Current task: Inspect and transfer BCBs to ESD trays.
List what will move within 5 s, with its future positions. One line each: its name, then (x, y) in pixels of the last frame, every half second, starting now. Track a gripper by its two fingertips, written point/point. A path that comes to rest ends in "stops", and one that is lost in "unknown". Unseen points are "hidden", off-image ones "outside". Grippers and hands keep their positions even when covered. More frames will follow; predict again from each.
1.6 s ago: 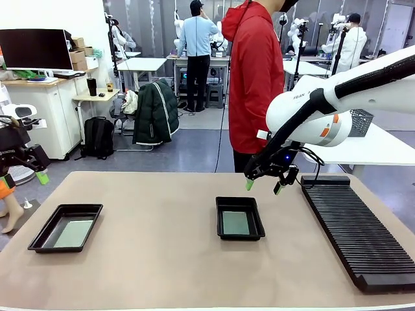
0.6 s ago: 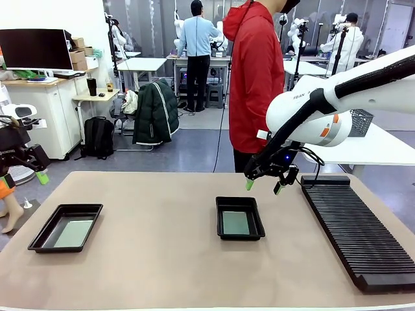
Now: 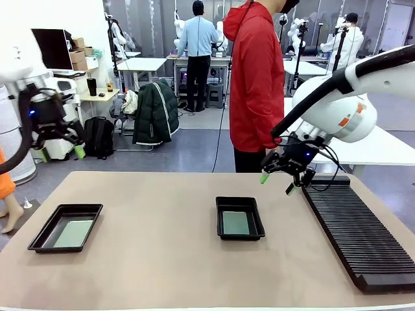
robot's left gripper: (78, 159)/(47, 162) (122, 153)/(92, 155) (159, 162)/(131, 165) (187, 173)/(161, 176) (212, 179)/(186, 181) (226, 192)/(201, 193) (233, 204)/(207, 204) (234, 212)/(208, 213) (235, 214)/(210, 215) (234, 215)/(212, 216) (227, 218)/(216, 218)
robot's right gripper: (285, 194)/(261, 183) (298, 193)/(276, 177) (305, 195)/(287, 178) (307, 199)/(292, 182) stops

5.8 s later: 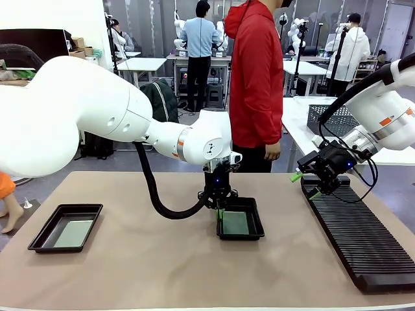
black tray with green circuit board: (239, 218) (235, 216) (232, 213) (228, 210) (193, 217) (166, 222) (149, 224) (133, 226) (123, 227) (124, 229) (124, 231)
robot's left gripper: (220, 218)/(219, 218) (220, 216)/(220, 216) (217, 212)/(216, 212) (210, 211)/(209, 211) (179, 214)/(178, 214) (146, 223)/(145, 223) (124, 230)/(123, 230) (110, 228)/(109, 228) (106, 226)/(105, 226) (108, 228)/(107, 228) (109, 229)/(108, 229)

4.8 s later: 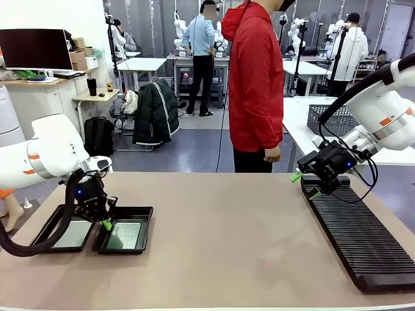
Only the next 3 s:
robot's left gripper: (109, 229)/(108, 229) (112, 228)/(105, 230) (118, 216)/(96, 219) (115, 196)/(86, 198) (114, 186)/(82, 187) stops

